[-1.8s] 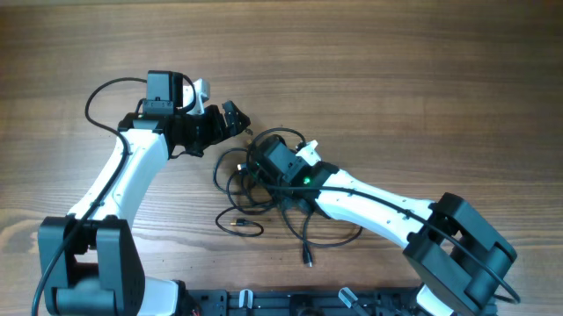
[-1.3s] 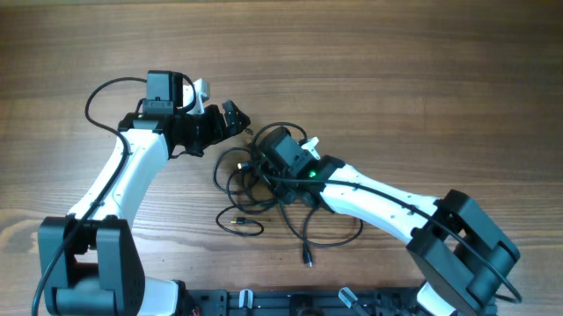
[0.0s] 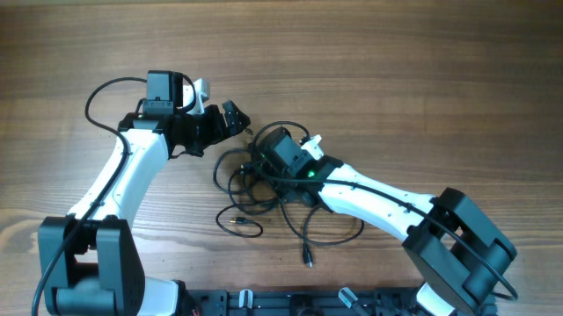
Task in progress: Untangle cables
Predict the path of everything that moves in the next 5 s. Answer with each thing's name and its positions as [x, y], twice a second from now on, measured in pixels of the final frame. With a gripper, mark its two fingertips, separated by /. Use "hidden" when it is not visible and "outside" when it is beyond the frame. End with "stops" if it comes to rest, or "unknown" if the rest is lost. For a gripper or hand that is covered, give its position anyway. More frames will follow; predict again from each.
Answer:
tangled black cables: [268, 196] [268, 192] [283, 169] [295, 175] [299, 173] [304, 172] [301, 174] [299, 177] [303, 174] stops
robot's left gripper: [218, 136]/[249, 122] [218, 136]/[249, 122] [236, 132]/[259, 126] [265, 137]/[271, 141] [284, 147]/[294, 157] [282, 148]/[290, 155] [285, 148]/[286, 150] [271, 138]/[275, 140] [265, 136]/[269, 137] stops
robot's right gripper: [268, 170]/[271, 173] [266, 167]/[267, 167] [274, 138]/[274, 139] [282, 146]/[282, 147] [281, 140]/[282, 140] [293, 145]/[293, 145] [290, 149]/[290, 149] [286, 160]/[291, 162] [283, 145]/[290, 148] [284, 147]/[288, 149] [283, 150]/[286, 152]

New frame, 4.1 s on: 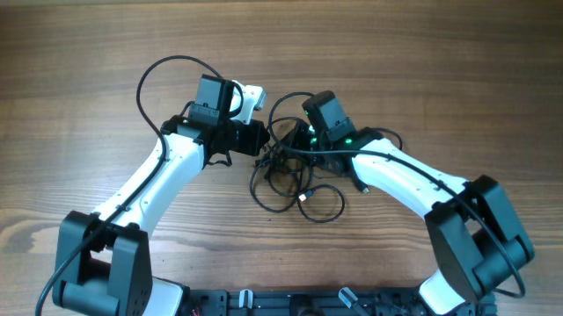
tangled black cables: [304, 173] [304, 173] [304, 172] [304, 172] [302, 170] [302, 173] [297, 163] [297, 163] [299, 164] stops
robot's left gripper: [265, 136]/[269, 137] [264, 136]/[270, 137] [264, 136]/[270, 137] [264, 136]/[270, 137] [272, 140]/[286, 144] [275, 147]/[290, 155] [274, 148]/[275, 148] [263, 143]/[282, 149] [262, 138]/[270, 140] [212, 133]/[231, 126] [215, 134]/[235, 127]
robot's right gripper: [284, 145]/[290, 148] [284, 148]/[288, 150] [283, 150]/[285, 152] [280, 154]/[281, 154] [287, 143]/[287, 143] [283, 148]/[283, 148] [276, 149]/[276, 149] [285, 152]/[285, 152] [284, 137]/[284, 137] [245, 138]/[245, 138] [269, 152]/[269, 152]

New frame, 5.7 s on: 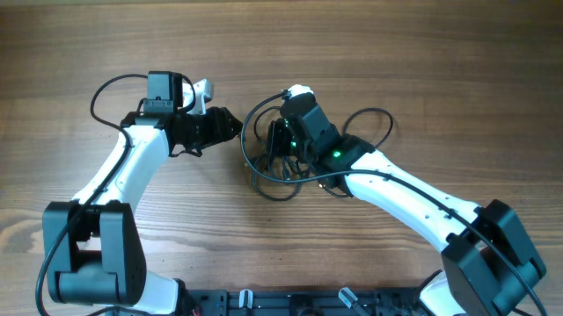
tangled black cables: [304, 164] [310, 163] [310, 163] [310, 164] [310, 165] [302, 162] [291, 159] [287, 159] [284, 162] [286, 169] [287, 177]
robot's left gripper: [226, 132]/[243, 127] [226, 132]/[243, 127] [228, 132]/[245, 127] [231, 133]/[249, 128] [231, 133]/[249, 128] [247, 135]/[261, 135] [267, 141]/[275, 142] [269, 143]/[269, 143] [263, 146]/[263, 146] [269, 155]/[269, 155] [271, 156]/[271, 156]
robot's right gripper: [269, 128]/[269, 128] [298, 140]/[299, 140] [281, 137]/[285, 139] [282, 142]/[286, 143] [283, 148]/[284, 149] [280, 139]/[281, 139] [268, 132]/[268, 133] [271, 133]/[271, 133] [278, 133]/[279, 134] [272, 137]/[275, 140] [269, 137]/[273, 139]

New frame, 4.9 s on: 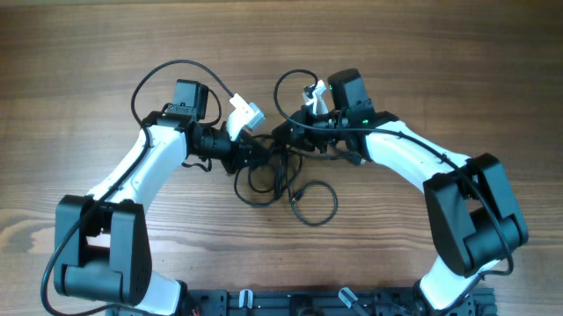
tangled black cables: [287, 174] [288, 185] [288, 196] [281, 202] [276, 193] [275, 177] [273, 169] [271, 165] [268, 160] stops
robot's left gripper: [270, 155]/[270, 156] [274, 165]/[275, 165] [273, 158]/[273, 159] [270, 151]/[270, 151] [270, 143]/[270, 143] [247, 129]/[247, 129] [244, 127]/[244, 127] [236, 128]/[238, 128] [237, 127]/[242, 128] [232, 128]/[240, 127] [231, 128]/[240, 127]
robot's right gripper: [272, 135]/[276, 138] [274, 151]/[274, 151] [271, 155]/[280, 162] [273, 167]/[274, 167] [285, 152]/[286, 152] [283, 138]/[283, 138] [299, 111]/[299, 111] [297, 124]/[302, 127] [265, 122]/[288, 134] [285, 102]/[314, 117] [285, 102]/[314, 117]

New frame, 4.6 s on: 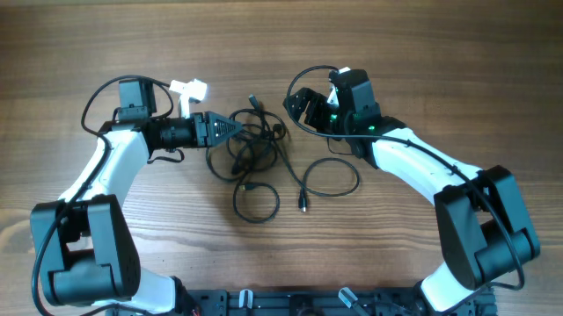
tangled black cables: [268, 160] [268, 160] [268, 160] [268, 160] [268, 160] [268, 160] [275, 165] [284, 172] [286, 174] [287, 164] [282, 148]
robot's left gripper: [232, 128]/[240, 127] [231, 128]/[240, 127] [232, 128]/[240, 127] [227, 128]/[231, 126] [204, 134]/[218, 125] [200, 135]/[216, 125] [199, 135]/[216, 125] [199, 135]/[216, 125] [198, 136]/[217, 125] [201, 135]/[220, 123] [241, 127]/[246, 128]
robot's right gripper: [285, 102]/[314, 117] [285, 102]/[314, 117] [285, 102]/[314, 117] [285, 102]/[314, 117] [260, 98]/[272, 104] [227, 110]/[243, 115] [234, 116]/[249, 126] [282, 148]/[303, 154] [287, 143]/[302, 135] [296, 121]/[297, 120] [297, 110]/[297, 110]

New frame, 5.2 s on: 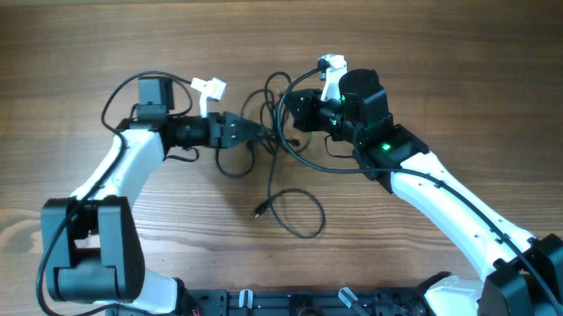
tangled black cables: [275, 147] [270, 149] [260, 141] [251, 132] [245, 145] [241, 153] [240, 146] [240, 144] stops
robot's left gripper: [252, 129]/[261, 129] [256, 138]/[273, 131] [254, 134]/[254, 134] [217, 135]/[217, 135] [167, 148]/[167, 147] [148, 156]/[148, 156] [165, 145]/[166, 145] stops
robot's right gripper: [283, 95]/[283, 95] [278, 101]/[278, 101] [272, 98]/[272, 98] [392, 71]/[392, 71] [500, 149]/[500, 149] [520, 167]/[520, 167] [403, 112]/[434, 130] [372, 130]/[404, 144] [260, 142]/[272, 131] [258, 122]/[275, 109] [271, 128]/[276, 124]

